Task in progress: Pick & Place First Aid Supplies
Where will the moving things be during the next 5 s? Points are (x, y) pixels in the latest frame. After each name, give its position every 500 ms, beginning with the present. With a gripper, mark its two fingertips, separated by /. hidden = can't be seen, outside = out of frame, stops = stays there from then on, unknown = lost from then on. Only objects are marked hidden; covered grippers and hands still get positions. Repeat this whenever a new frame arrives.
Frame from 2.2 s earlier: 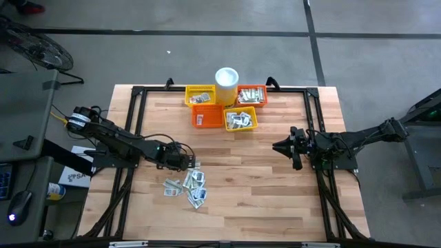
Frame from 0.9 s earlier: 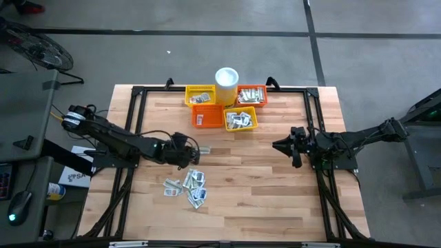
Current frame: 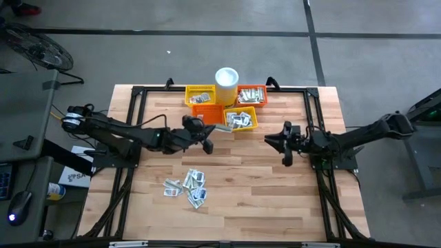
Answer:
long wrapped bandage: (223, 128) (223, 128) (223, 128) (224, 128) (224, 128) (231, 122) (248, 105) (260, 91) (252, 91) (249, 91) (249, 92)
robot's left gripper: (215, 126)/(215, 126) (216, 125)/(216, 125) (216, 125)/(216, 125) (216, 126)/(216, 126) (216, 126)/(216, 126) (209, 120)/(213, 124) (197, 121)/(202, 125) (197, 122)/(202, 126) (199, 126)/(204, 130) (199, 128)/(204, 132) (197, 130)/(202, 133)
robot's right gripper: (264, 140)/(264, 138) (247, 137)/(248, 130) (227, 136)/(228, 128) (224, 133)/(226, 127) (225, 131)/(225, 131) (230, 127)/(230, 127) (252, 111)/(252, 111) (259, 96)/(259, 96) (252, 92)/(252, 92) stops

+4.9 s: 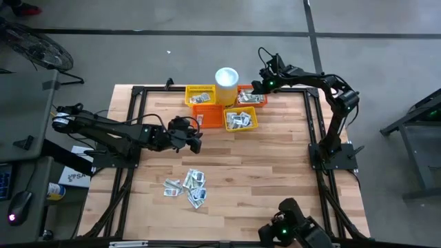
long wrapped bandage: (174, 184) (174, 184) (174, 184) (174, 184) (174, 184) (174, 184) (176, 187) (178, 181) (179, 175) (183, 160) (194, 138)
robot's left gripper: (198, 130)/(203, 133) (194, 131)/(199, 134) (186, 142)/(191, 144) (169, 160)/(174, 164) (166, 174)/(172, 177) (164, 181)/(169, 183) (167, 185)/(172, 186) (169, 185)/(169, 185) (169, 179)/(169, 179) (178, 155)/(178, 155) (190, 134)/(190, 134)
robot's right gripper: (251, 94)/(253, 94) (258, 92)/(262, 92) (266, 92)/(270, 91) (266, 96)/(270, 94) (264, 103)/(267, 100) (262, 107)/(265, 103) (262, 108)/(265, 104) (262, 108)/(265, 104) (263, 109)/(266, 105) (262, 111)/(264, 106) (248, 118)/(249, 111)

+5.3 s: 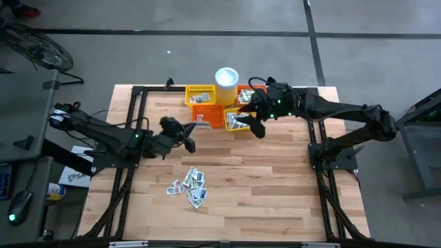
long wrapped bandage: (201, 125) (202, 122) (204, 121) (206, 122) (209, 123) (234, 115) (254, 100) (254, 93) stops
robot's left gripper: (195, 124)/(195, 124) (198, 118)/(198, 118) (199, 119)/(199, 119) (201, 121)/(201, 121) (199, 120)/(200, 122) (183, 115)/(187, 119) (180, 123)/(184, 126) (184, 126)/(188, 129) (188, 131)/(192, 133) (188, 132)/(192, 135) (185, 140)/(189, 142)
robot's right gripper: (237, 120)/(238, 112) (218, 127)/(221, 118) (209, 128)/(212, 120) (211, 124)/(211, 122) (212, 124)/(212, 124) (234, 115)/(234, 115) (260, 97)/(260, 97) (258, 88)/(258, 88) (253, 90)/(253, 90) (254, 88)/(257, 88) (262, 83)/(265, 82)

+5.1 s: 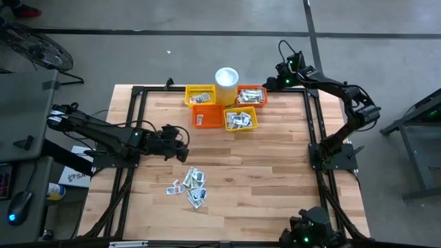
robot's left gripper: (184, 143)/(188, 145) (173, 163)/(176, 167) (169, 171)/(171, 176) (168, 183)/(170, 188) (168, 184)/(170, 192) (169, 185)/(171, 193) (169, 187)/(170, 191) (169, 189)/(169, 189) (172, 192)/(172, 192) (191, 176)/(191, 176) (199, 144)/(199, 144)
robot's right gripper: (262, 85)/(265, 85) (259, 100)/(262, 98) (259, 113)/(262, 110) (263, 112)/(265, 108) (265, 113)/(267, 109) (264, 116)/(266, 111) stops

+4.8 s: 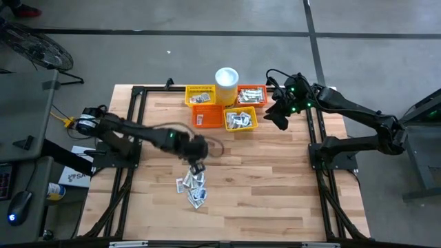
robot's left gripper: (198, 156)/(198, 156) (199, 129)/(199, 129) (201, 120)/(201, 120) (199, 115)/(201, 115) (195, 112)/(198, 114) (177, 117)/(179, 119) (166, 129)/(168, 131) (161, 135)/(164, 138) (163, 134)/(165, 136) (168, 130)/(171, 133) (172, 128)/(174, 131)
robot's right gripper: (263, 118)/(265, 113) (263, 117)/(265, 112) (263, 115)/(266, 111) (263, 114)/(266, 110) (263, 114)/(267, 110) (263, 114)/(267, 110) (263, 115)/(266, 112) (262, 119)/(265, 116) (261, 122)/(264, 119) (262, 118)/(265, 115) (262, 108)/(266, 104)

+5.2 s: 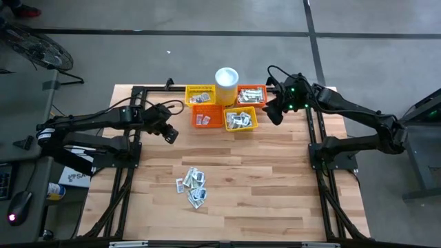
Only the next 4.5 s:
robot's left gripper: (172, 128)/(175, 130) (172, 128)/(175, 130) (173, 134)/(176, 136) (173, 140)/(174, 143) (171, 157)/(172, 161) (174, 169)/(175, 173) (176, 177)/(178, 181) (179, 179)/(180, 183) stops
robot's right gripper: (262, 110)/(265, 105) (262, 112)/(264, 107) (262, 111)/(264, 106) (262, 110)/(265, 106) (262, 110)/(265, 105) (260, 115)/(263, 109) (259, 119)/(261, 113) stops

